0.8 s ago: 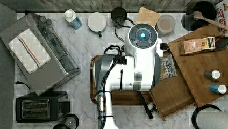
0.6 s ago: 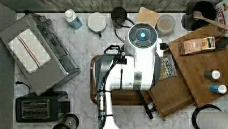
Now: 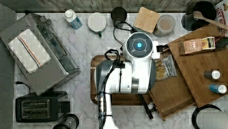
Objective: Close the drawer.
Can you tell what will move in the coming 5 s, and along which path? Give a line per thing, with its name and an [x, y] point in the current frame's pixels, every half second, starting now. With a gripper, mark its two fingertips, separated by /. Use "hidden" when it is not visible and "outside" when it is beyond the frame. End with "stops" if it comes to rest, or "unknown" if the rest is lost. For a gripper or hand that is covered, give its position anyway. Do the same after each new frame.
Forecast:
wooden drawer with black handle: [164, 83] [164, 83] [164, 83] [164, 83] [164, 83] [164, 83] [167, 82] [176, 77] [182, 74] [188, 70] [192, 68]
bag of chips: [160, 70] [160, 70] [160, 70] [160, 70] [160, 70] [160, 70] [163, 68] [170, 65] hidden hidden hidden
gripper: [133, 59]/[131, 57] [124, 71]/[121, 70] [118, 78]/[114, 79] [121, 88]/[118, 89] [131, 94]/[128, 95] [137, 91]/[134, 92] [140, 91]/[138, 92] [149, 85]/[147, 87] [164, 78]/[162, 79] [169, 75]/[167, 77] [170, 75]/[167, 77]

